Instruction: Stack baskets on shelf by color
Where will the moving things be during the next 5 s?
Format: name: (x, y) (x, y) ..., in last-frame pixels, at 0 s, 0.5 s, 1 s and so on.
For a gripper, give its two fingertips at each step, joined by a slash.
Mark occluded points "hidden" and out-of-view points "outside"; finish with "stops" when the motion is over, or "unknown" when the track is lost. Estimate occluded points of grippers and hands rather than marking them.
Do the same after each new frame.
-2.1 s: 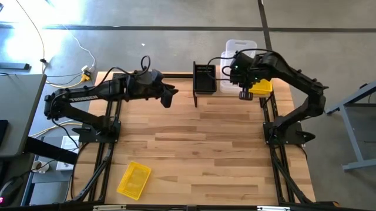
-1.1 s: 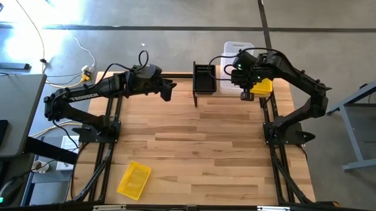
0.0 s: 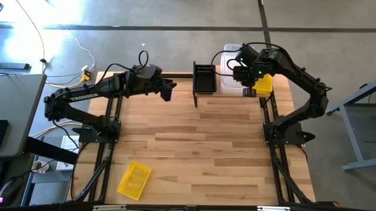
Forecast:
robot's left gripper: (173, 81)/(176, 84) (173, 81)/(176, 84) (172, 79)/(176, 82) (171, 77)/(175, 80) (170, 75)/(174, 78) (164, 67)/(168, 71) (160, 62)/(164, 67) (160, 62)/(164, 67) (157, 57)/(161, 62) (157, 57)/(161, 62) (153, 64)/(157, 69)
robot's right gripper: (241, 83)/(241, 81) (243, 83)/(243, 80) (244, 82)/(244, 78) (247, 76)/(248, 73) (252, 65)/(255, 63) (252, 64)/(255, 63) (251, 65)/(253, 64) (257, 66)/(259, 65) (253, 67)/(255, 67) (249, 67)/(251, 67) (256, 68)/(258, 67)

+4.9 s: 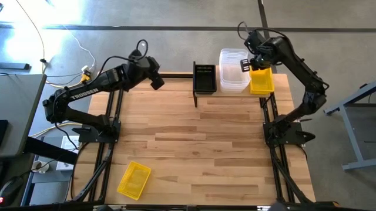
yellow plastic basket: (134, 180) (134, 180) (134, 180) (134, 180) (134, 180) (134, 180) (134, 180) (139, 179) (159, 164) (175, 146) (185, 132)
robot's left gripper: (155, 61)/(159, 66) (148, 87)/(152, 90) (137, 118)/(141, 121) (133, 140)/(137, 143) (124, 153)/(129, 156) (123, 167)/(128, 170) (126, 169)/(130, 171) (133, 168)/(134, 168) (151, 156)/(151, 156) (166, 138)/(166, 138) (175, 125)/(176, 125)
robot's right gripper: (255, 68)/(258, 67) (252, 71)/(254, 70) (247, 79)/(249, 77) (240, 91)/(241, 89) (237, 96)/(238, 94) (235, 99)/(237, 97) (235, 104)/(236, 102) (235, 107)/(236, 105) (225, 116)/(226, 114) (214, 132)/(214, 129) (201, 144)/(198, 138)

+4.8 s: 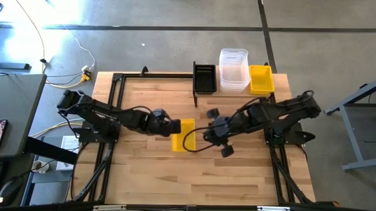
yellow plastic basket: (183, 135) (187, 127) (190, 125) (192, 123) (194, 122) (200, 123) (206, 123) (217, 122) (232, 112) (255, 85) (268, 68)
robot's left gripper: (174, 129)/(174, 129) (176, 121)/(177, 121) (180, 120)/(181, 120) (183, 120)/(184, 119) (183, 119)/(185, 119) (184, 112)/(188, 114) (185, 104)/(188, 106) (184, 100)/(187, 102) (184, 99)/(187, 101) stops
robot's right gripper: (207, 139)/(205, 134) (196, 147)/(193, 142) (192, 144)/(190, 139) (195, 140)/(195, 139) (196, 139)/(196, 139) (199, 135)/(199, 135) (204, 135)/(204, 135) (214, 134)/(214, 134) (226, 123)/(226, 123) (248, 99)/(248, 99) (261, 80)/(261, 80)

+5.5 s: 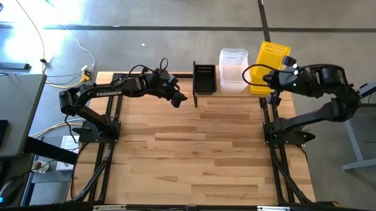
yellow plastic basket: (272, 62) (274, 62) (274, 64) (268, 72) (270, 72) (270, 66) (268, 69) (268, 70) (271, 67) (273, 65) (269, 68)
robot's right gripper: (264, 78)/(264, 78) (266, 77)/(266, 77) (266, 78)/(266, 78) (261, 86)/(261, 86) (264, 86)/(264, 86) (264, 78)/(264, 78) (262, 86)/(262, 86) (264, 84)/(264, 84) (263, 79)/(263, 79) (266, 76)/(266, 76) (262, 83)/(262, 83)

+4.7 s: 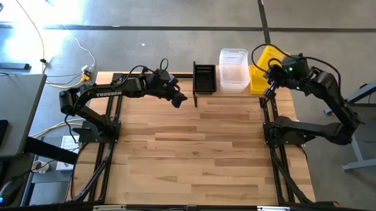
yellow plastic basket: (273, 65) (267, 70) (265, 73) (264, 74) (262, 75) stops
robot's right gripper: (263, 76)/(263, 76) (263, 83)/(263, 83) (264, 86)/(264, 86) (262, 85)/(262, 85) (260, 85)/(260, 85) (261, 84)/(261, 84) (260, 84)/(260, 84) (260, 84)/(260, 84) (259, 84)/(259, 84) (258, 83)/(259, 81) (263, 83)/(264, 79)

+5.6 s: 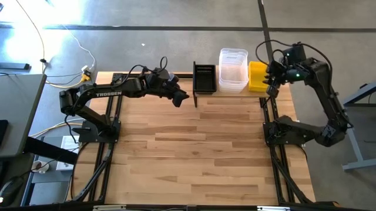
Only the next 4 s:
robot's left gripper: (186, 93)/(189, 96) (181, 88)/(184, 93) (179, 94)/(181, 99) (180, 98)/(182, 104) (180, 98)/(182, 104) (180, 98)/(182, 104) (180, 98)/(182, 104) (170, 96)/(172, 102) (162, 111)/(163, 117)
robot's right gripper: (263, 82)/(264, 79) (247, 81)/(248, 78) (253, 71)/(256, 69) (257, 83)/(261, 82) (257, 86)/(260, 85) (258, 89)/(262, 88) (260, 88)/(263, 87) (240, 84)/(243, 83) (220, 95)/(221, 91)

